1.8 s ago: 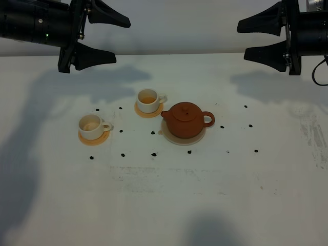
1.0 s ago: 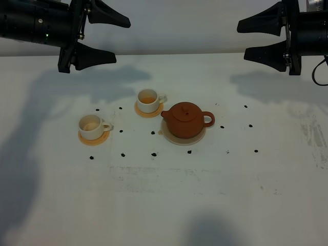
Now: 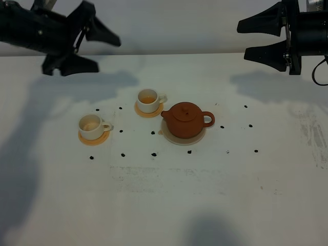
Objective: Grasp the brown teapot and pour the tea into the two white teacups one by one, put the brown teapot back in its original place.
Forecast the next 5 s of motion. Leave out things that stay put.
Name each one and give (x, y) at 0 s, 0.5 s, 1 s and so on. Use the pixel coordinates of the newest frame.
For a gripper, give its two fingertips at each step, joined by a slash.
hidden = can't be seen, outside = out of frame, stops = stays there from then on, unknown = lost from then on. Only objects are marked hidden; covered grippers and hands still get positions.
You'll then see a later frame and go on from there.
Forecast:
left gripper: (120, 43)/(98, 68) (49, 89)/(11, 94) (31, 103)/(5, 108) (14, 116)/(0, 121) outside outside outside outside outside outside outside
right gripper: (238, 28)/(244, 55) (238, 28)/(244, 55) (238, 28)/(244, 55) (238, 28)/(244, 55) (237, 28)/(244, 55) (237, 29)/(244, 55) (237, 29)/(244, 55) (237, 29)/(244, 55) (243, 41)/(248, 58) (246, 51)/(247, 64) (233, 44)/(230, 74)

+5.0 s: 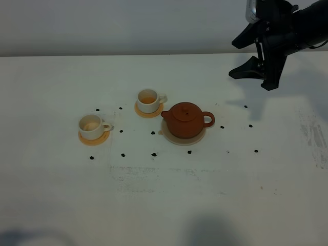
right gripper: (232, 44)/(229, 75) (234, 45)/(232, 76) (230, 61)/(230, 91) (226, 79)/(229, 106) (221, 90)/(223, 116) (213, 88)/(216, 114) (208, 95)/(212, 120) (206, 98)/(209, 124) (205, 101)/(208, 127) (204, 105)/(208, 129) (205, 107)/(208, 127)

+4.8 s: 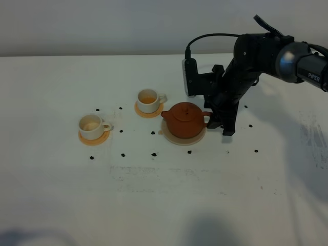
right gripper: (204, 107)/(208, 127) (205, 108)/(208, 128) (205, 109)/(208, 128) (205, 109)/(207, 127) (203, 108)/(206, 126) (202, 109)/(205, 124) (204, 115)/(206, 122) (204, 116)/(206, 123) (204, 116)/(206, 121) (204, 115)/(206, 121) (204, 108)/(205, 114)

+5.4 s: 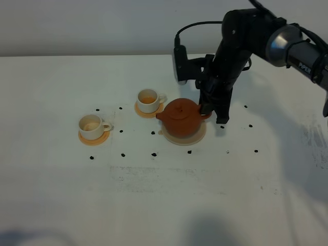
brown teapot: (182, 117) (184, 101) (182, 94) (180, 87) (177, 83) (174, 80) (173, 76) (172, 76) (171, 76) (169, 79) (171, 86)
right gripper: (200, 107)/(201, 112) (203, 92)/(204, 97) (201, 86)/(202, 91) (198, 79)/(199, 84) (196, 76)/(197, 81) (193, 74)/(194, 78) (192, 71)/(193, 75) (191, 71)/(192, 76) (190, 72)/(191, 76) (189, 74)/(189, 79) (191, 80)/(191, 85)

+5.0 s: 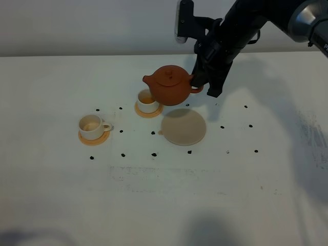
brown teapot: (171, 86) (176, 101) (179, 94) (177, 89) (177, 89) (173, 91) (176, 93) (180, 93) (181, 87) (182, 80) (176, 83)
right gripper: (191, 80)/(191, 85) (197, 95)/(198, 100) (199, 93)/(199, 97) (197, 89)/(196, 93) (196, 89)/(195, 94) (192, 92)/(191, 97) (194, 95)/(192, 99) (197, 95)/(195, 100) (197, 91)/(195, 95) (197, 84)/(195, 88) (193, 84)/(192, 89)

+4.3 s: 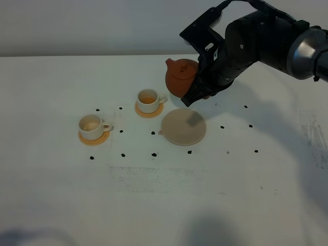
brown teapot: (184, 78) (179, 82) (173, 86) (176, 85) (179, 81) (181, 82) (179, 79) (181, 78) (183, 78) stops
right gripper: (199, 84)/(196, 88) (195, 84)/(193, 89) (191, 84)/(190, 89) (194, 82)/(195, 87) (196, 77)/(197, 82) (197, 76)/(198, 81) (195, 73)/(196, 78) (196, 72)/(197, 77) (198, 71)/(199, 76) stops

